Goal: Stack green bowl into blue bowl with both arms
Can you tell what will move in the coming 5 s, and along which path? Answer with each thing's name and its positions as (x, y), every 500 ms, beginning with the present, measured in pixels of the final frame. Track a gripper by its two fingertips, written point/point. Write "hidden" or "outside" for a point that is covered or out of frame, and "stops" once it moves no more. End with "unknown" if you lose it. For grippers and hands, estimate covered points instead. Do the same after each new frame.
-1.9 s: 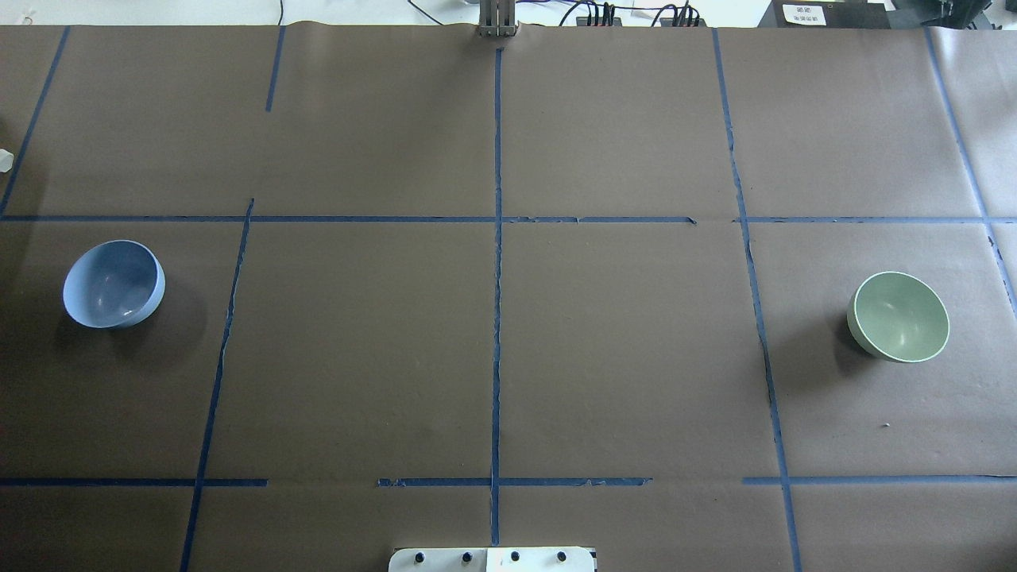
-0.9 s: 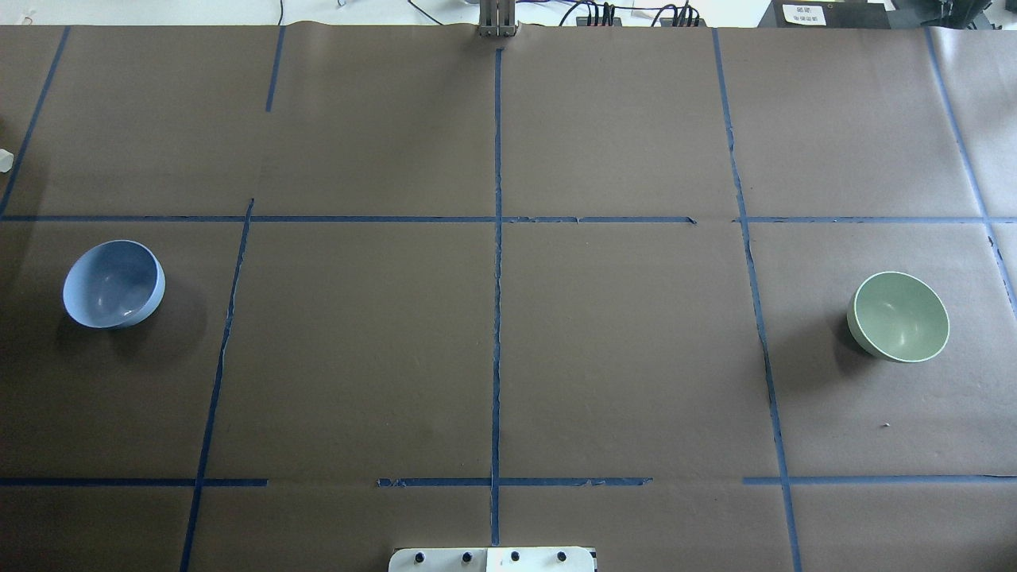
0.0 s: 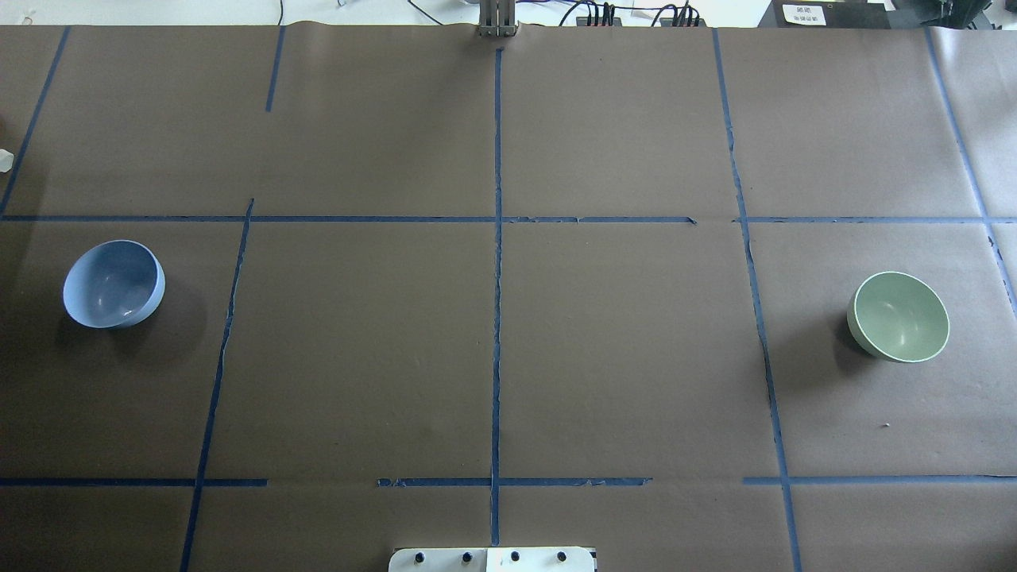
blue bowl: (114, 284) (114, 284) (114, 284) (114, 284) (114, 284) (124, 279) (207, 259) (388, 277) (480, 302) (499, 311) (497, 313)
robot's left gripper: outside outside outside (3, 285)/(56, 281) (56, 291)/(102, 289) (91, 291)/(99, 291) (195, 265)/(198, 264) (389, 297)/(392, 296) (455, 316)/(457, 316) (456, 321)/(458, 321) (450, 322)/(467, 321)

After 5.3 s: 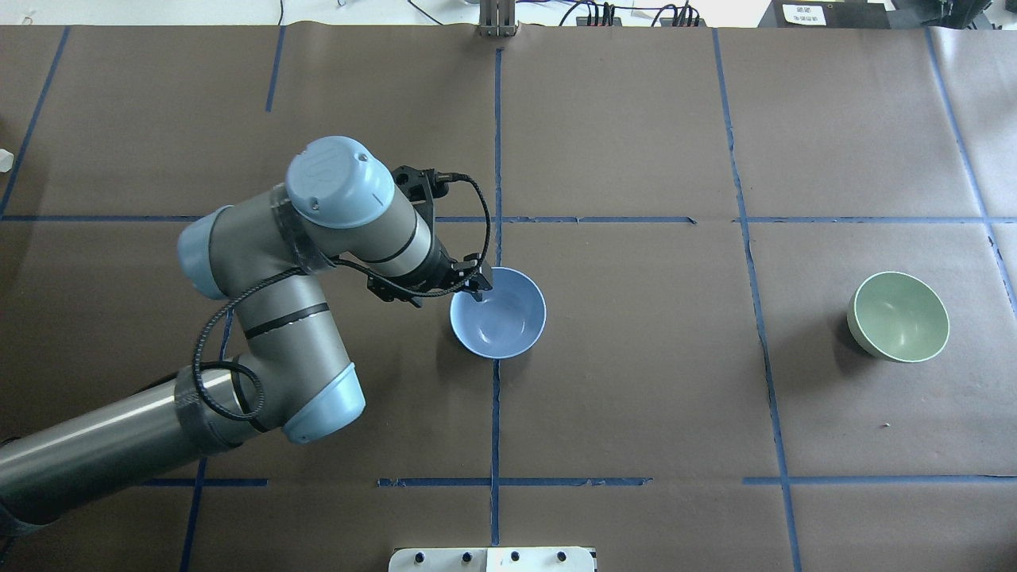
green bowl: (898, 316) (898, 316) (893, 315) (875, 308) (857, 302) (706, 250) (589, 241) (514, 282) (492, 302) stops
robot's left gripper: (424, 301)/(474, 295) (340, 265)/(401, 252) (324, 261)/(385, 247) (315, 261)/(377, 246) (278, 265)/(340, 250) (210, 284)/(273, 268) (127, 295)/(192, 285) stops
robot's right gripper: outside (953, 273)/(1001, 271) (913, 307)/(958, 306) (908, 315)/(931, 313) (877, 302)/(879, 301) (733, 253)/(735, 253) (582, 266)/(584, 267) (536, 308)/(538, 309) (530, 324)/(532, 324) (523, 316)/(526, 317) (528, 316)/(530, 316)

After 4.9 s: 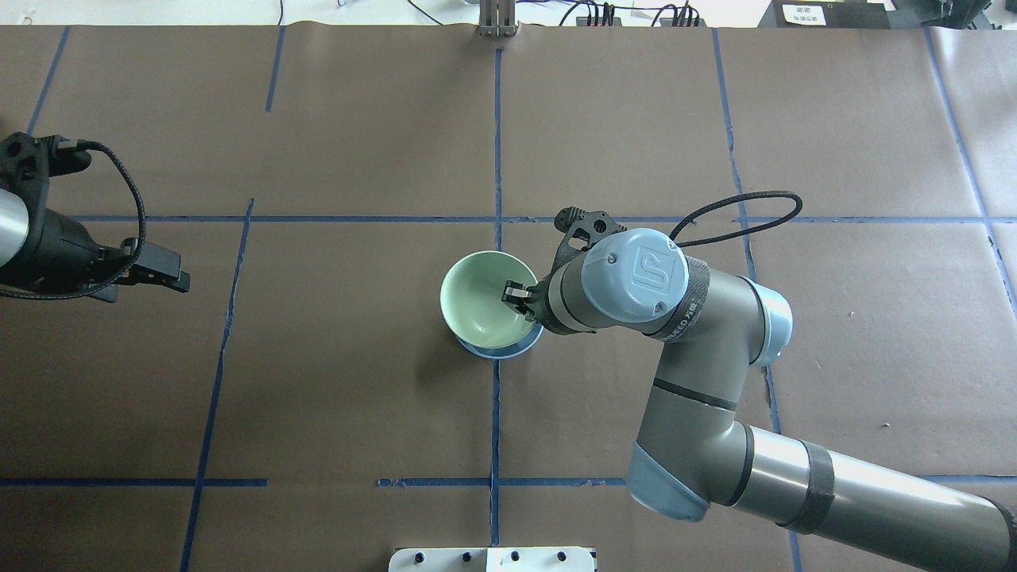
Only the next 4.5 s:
robot's left gripper: (120, 294)/(186, 284) (119, 294)/(185, 284) (114, 297)/(181, 288) (42, 298)/(109, 304) outside outside outside outside outside outside
robot's right gripper: (526, 316)/(529, 317) (527, 315)/(537, 318) (525, 291)/(571, 307) (665, 275)/(725, 286) (883, 256)/(939, 250) outside outside outside outside outside

